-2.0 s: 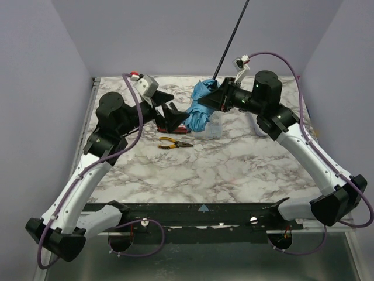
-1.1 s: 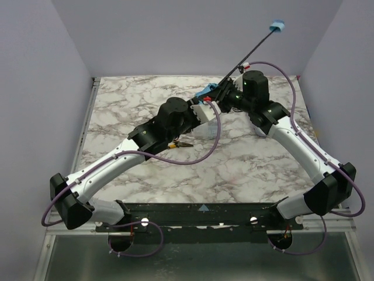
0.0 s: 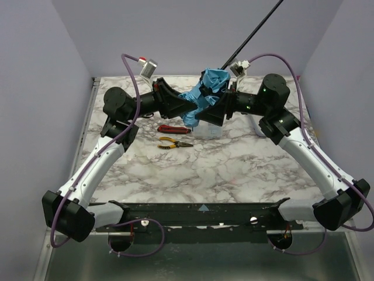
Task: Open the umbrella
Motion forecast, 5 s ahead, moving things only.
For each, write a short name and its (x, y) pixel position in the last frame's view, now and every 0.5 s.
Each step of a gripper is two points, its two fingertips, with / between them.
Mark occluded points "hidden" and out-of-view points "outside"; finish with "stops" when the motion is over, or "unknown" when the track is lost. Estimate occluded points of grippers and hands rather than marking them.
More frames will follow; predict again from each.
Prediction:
light blue umbrella: (209, 91) (208, 95) (207, 99) (207, 100) (206, 103) (206, 104) (204, 105) (204, 109) (206, 109) (205, 110) (203, 114)
robot's left gripper: (196, 102)/(197, 104) (196, 110)/(196, 112) (178, 104)/(186, 121) (187, 102)/(195, 114) (188, 98)/(195, 109) (192, 101)/(197, 108) (188, 103)/(188, 103) (179, 103)/(182, 105) (183, 104)/(192, 120) (191, 107)/(191, 108) (172, 98)/(184, 108)
robot's right gripper: (196, 115)/(199, 102) (198, 106)/(199, 99) (200, 108)/(200, 105) (199, 109)/(200, 106) (198, 114)/(199, 111) (198, 115)/(199, 112) (198, 117)/(199, 114) (199, 122)/(199, 119) (200, 119)/(201, 116) (200, 120)/(201, 117) (199, 123)/(200, 120)

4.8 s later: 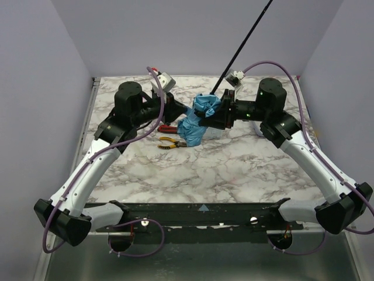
light blue umbrella: (204, 111) (202, 122) (198, 129) (188, 124) (176, 116) (158, 119) (163, 129) (180, 141) (187, 151) (186, 149) (181, 146)
robot's left gripper: (184, 106)/(186, 108) (176, 80)/(186, 94) (202, 102)/(208, 112) (208, 107)/(210, 110) (182, 88)/(183, 89) (177, 89)/(178, 90) (168, 82)/(169, 84) (183, 89)/(183, 91) (196, 98)/(196, 100) (193, 102)/(195, 106) (186, 94)/(191, 103)
robot's right gripper: (199, 121)/(200, 118) (200, 133)/(200, 130) (199, 143)/(200, 139) (198, 146)/(199, 143) (203, 142)/(208, 126) (213, 118)/(224, 106) (213, 114)/(224, 99) (206, 87)/(213, 70) (188, 83)/(190, 71) (185, 66)/(185, 65) (182, 64)/(182, 63)

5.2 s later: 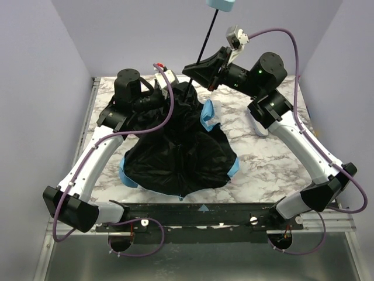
light blue umbrella: (178, 145) (178, 151) (177, 149) (174, 144) (171, 128) (178, 127) (173, 121) (172, 130) (170, 129) (172, 128) (168, 122)
robot's left gripper: (183, 92)/(190, 105) (175, 93)/(185, 115) (173, 106)/(178, 130) (164, 114)/(170, 132) (146, 97)/(158, 117) (176, 95)/(179, 105) (200, 101)/(200, 108) (205, 110)/(204, 126) (198, 110)/(203, 136) (179, 86)/(189, 102) (185, 87)/(187, 90)
robot's right gripper: (185, 68)/(185, 67) (185, 78)/(186, 77) (184, 83)/(185, 83) (188, 73)/(189, 72) (195, 64)/(196, 63) (199, 60)/(200, 60) (201, 57)/(202, 57) (199, 53)/(200, 53) (193, 56)/(194, 56) (191, 56)/(192, 56) (190, 57)/(191, 57)

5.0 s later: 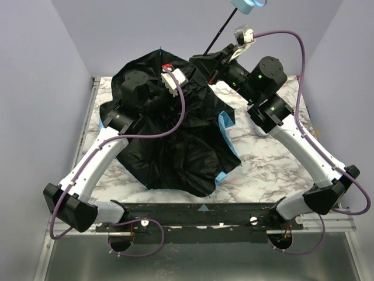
light blue umbrella: (168, 122) (160, 114) (146, 102) (141, 96) (111, 81) (90, 70) (90, 66) (96, 66) (114, 58) (125, 48) (123, 51)
robot's left gripper: (185, 87)/(187, 90) (174, 81)/(180, 89) (172, 77)/(176, 83) (168, 77)/(169, 79) (145, 50)/(146, 52) (140, 52)/(140, 54) (143, 51)/(143, 53) (141, 50)/(141, 52) (143, 40)/(143, 42) (148, 26)/(148, 28) (151, 31)/(150, 33)
robot's right gripper: (190, 57)/(191, 57) (187, 61)/(188, 60) (188, 53)/(189, 53) (190, 63)/(196, 59) (220, 80)/(239, 70) (231, 63)/(248, 46) (198, 121)/(203, 110) (210, 142)/(210, 141) (207, 139)/(207, 139) (206, 132)/(206, 131) (207, 132)/(208, 131)

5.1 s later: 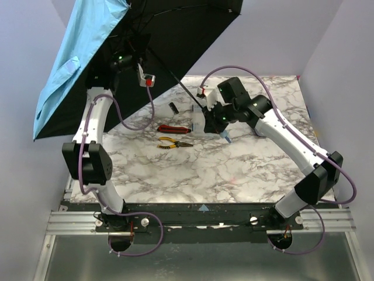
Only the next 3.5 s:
light blue umbrella: (123, 53) (109, 60) (111, 52) (190, 34) (248, 34) (234, 74) stops
robot's left gripper: (145, 34)/(145, 36) (136, 38)/(134, 47) (142, 55)/(140, 71) (132, 68)/(142, 88) (125, 98)/(143, 117) (122, 133)/(139, 149) (116, 135)/(136, 146) (106, 141)/(128, 145)
robot's right gripper: (205, 132)/(206, 132) (199, 138)/(199, 137) (196, 139)/(196, 139) (208, 136)/(209, 135) (228, 138)/(229, 138) (218, 139)/(232, 138) (232, 139)/(253, 130) (262, 134)/(287, 132)

